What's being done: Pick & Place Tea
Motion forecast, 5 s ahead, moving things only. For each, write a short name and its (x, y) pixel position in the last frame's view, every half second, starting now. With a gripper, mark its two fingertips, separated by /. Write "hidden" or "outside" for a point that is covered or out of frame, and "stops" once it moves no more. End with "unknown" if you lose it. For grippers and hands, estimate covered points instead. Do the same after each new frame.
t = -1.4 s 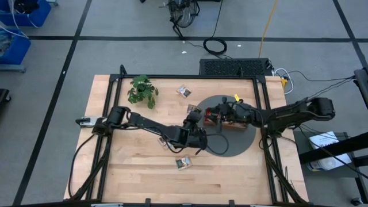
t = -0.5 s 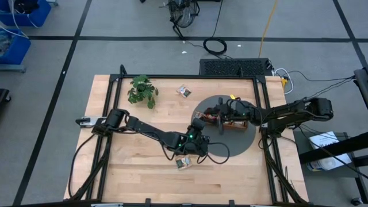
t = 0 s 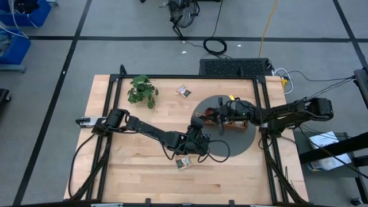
green and white tea bag: (199, 117) (213, 118) (228, 118) (237, 120) (239, 121) (237, 122) (237, 122) hidden hidden (240, 122) (240, 122)
robot's left gripper: (203, 115)/(203, 117) (197, 104)/(202, 112) (181, 98)/(189, 111) (174, 94)/(183, 105) (173, 97)/(180, 111) (181, 103)/(180, 122) (179, 99)/(179, 117) (177, 100)/(177, 118) (177, 100)/(176, 117) (175, 104)/(175, 120) (176, 87)/(182, 99)
robot's right gripper: (203, 116)/(203, 116) (203, 114)/(203, 114) (219, 112)/(219, 112) (243, 115)/(243, 115) (246, 120)/(246, 120) (244, 121)/(244, 121) (242, 120)/(242, 120) (241, 118)/(241, 117) (240, 117)/(243, 112) (222, 109)/(224, 104) (218, 113)/(219, 108)

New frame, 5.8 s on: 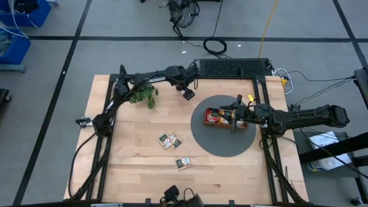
robot's left gripper: (180, 85)/(187, 94) (183, 84)/(187, 89) (183, 89)/(183, 89) (196, 84)/(196, 84) (188, 83)/(188, 83) (178, 88)/(178, 88) (177, 94)/(177, 94) (179, 93)/(179, 93) (182, 93)/(182, 93) (173, 101)/(173, 101) (185, 88)/(185, 88)

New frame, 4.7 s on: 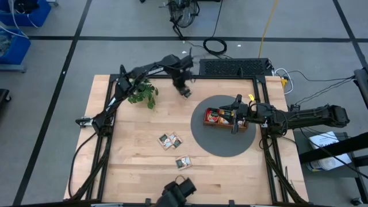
pink and white tea bag: (185, 93) (185, 93) (174, 102) hidden (173, 103) (173, 103) (173, 103) (173, 103) hidden hidden (173, 103)
robot's left gripper: (181, 93)/(181, 93) (185, 91)/(185, 91) (173, 101)/(173, 101) (171, 111)/(171, 111) (165, 94)/(166, 99) (173, 91)/(172, 101) (172, 95)/(167, 103) (172, 98)/(167, 105) (172, 99)/(168, 105) (175, 106)/(173, 111) (171, 100)/(171, 107)

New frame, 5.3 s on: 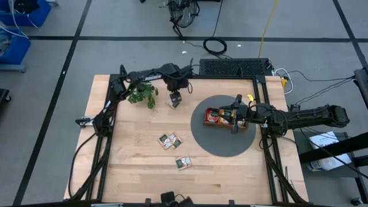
pink and white tea bag: (172, 103) (172, 103) hidden hidden (172, 103) (168, 111) (166, 125) (169, 133) stops
robot's left gripper: (172, 91)/(174, 98) (172, 100)/(172, 100) (169, 109)/(169, 109) (178, 102)/(178, 102) (177, 99)/(177, 99) (171, 108)/(171, 108) (168, 126)/(168, 126) (168, 125)/(169, 127) (162, 115)/(158, 124) (164, 119)/(157, 125) (172, 124)/(163, 129)

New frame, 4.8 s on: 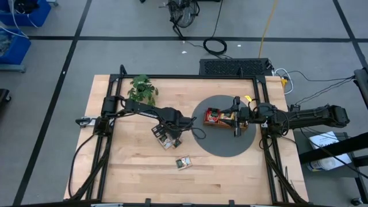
pink and white tea bag: (171, 135) (171, 135) (171, 135) (171, 135) (171, 135) (172, 135) (172, 136) (171, 136) (171, 135) (178, 128) (190, 114)
robot's left gripper: (170, 123)/(162, 129) (171, 123)/(163, 128) (164, 121)/(156, 126) (163, 123)/(156, 126) (165, 125)/(165, 125) (171, 121)/(168, 124) (168, 126)/(160, 133) (167, 124)/(160, 130) (169, 129)/(165, 133) (170, 130)/(170, 130) (192, 110)/(192, 110)

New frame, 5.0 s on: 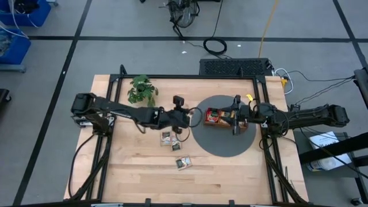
pink and white tea bag: (189, 116) (196, 107) (198, 107) (198, 107) (198, 107) (197, 108) (205, 108) (218, 108) (220, 111) (221, 114) (223, 116)
robot's left gripper: (190, 111)/(190, 111) (201, 107)/(201, 107) (202, 106)/(202, 106) (203, 107)/(203, 107) (202, 106)/(202, 106) (200, 105)/(201, 107) (178, 91)/(186, 98) (170, 88)/(179, 95) (175, 88)/(182, 95) stops
robot's right gripper: (219, 116)/(219, 110) (211, 115)/(211, 110) (208, 115)/(209, 106) (203, 115)/(203, 107) (201, 112)/(201, 109) (201, 111)/(201, 111) (205, 111)/(205, 111) (227, 111)/(227, 111) (248, 123)/(248, 123) (244, 126)/(244, 126) (243, 124)/(243, 123)

